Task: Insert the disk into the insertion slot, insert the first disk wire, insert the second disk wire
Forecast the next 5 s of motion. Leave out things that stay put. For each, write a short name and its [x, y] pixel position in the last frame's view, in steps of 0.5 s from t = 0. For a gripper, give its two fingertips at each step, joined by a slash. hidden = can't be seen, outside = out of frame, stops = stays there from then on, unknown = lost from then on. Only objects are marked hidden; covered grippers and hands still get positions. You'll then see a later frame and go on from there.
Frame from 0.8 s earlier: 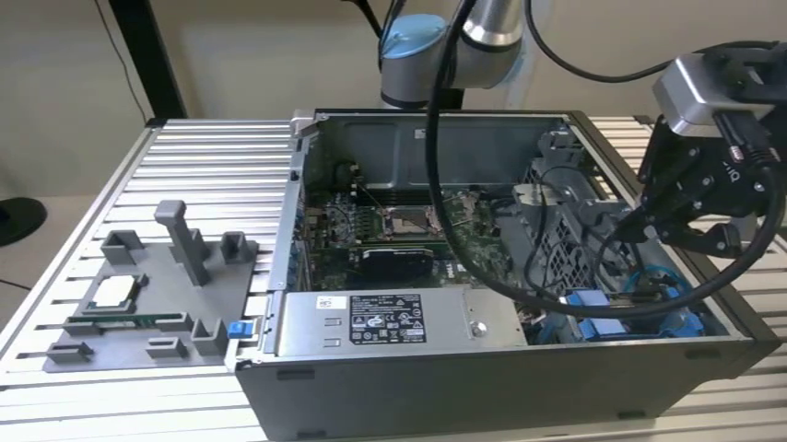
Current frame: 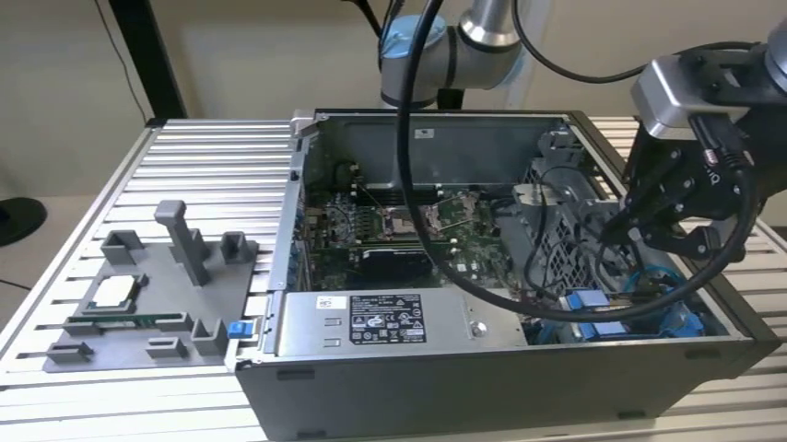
gripper: [615, 233]/[615, 233] [616, 239]/[616, 239] [620, 245]/[620, 245] [630, 259]/[630, 259] [640, 270]/[640, 270] [636, 272]/[636, 272] [629, 264]/[629, 264] stops

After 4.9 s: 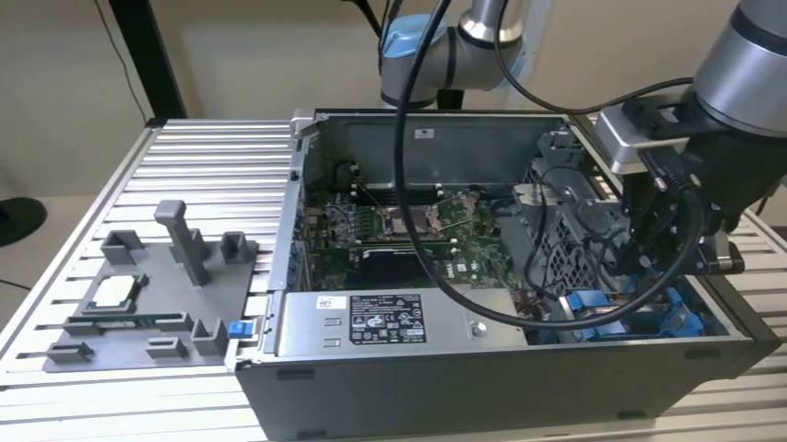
gripper: [631, 263]/[631, 263] [633, 269]/[633, 269] [634, 274]/[634, 274] [636, 277]/[636, 277] [637, 279]/[637, 279] [638, 280]/[638, 280] [638, 281]/[638, 281] [637, 282]/[637, 282] [636, 283]/[636, 283] stops

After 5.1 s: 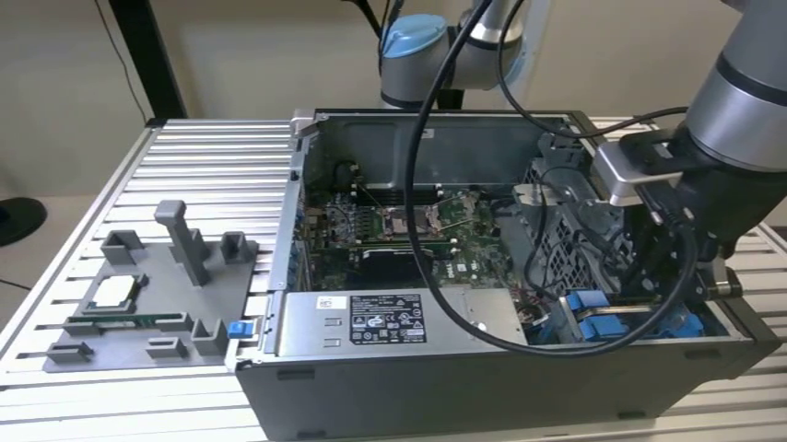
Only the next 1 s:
gripper: [633, 287]/[633, 287] [618, 246]/[660, 320] [624, 237]/[668, 312]

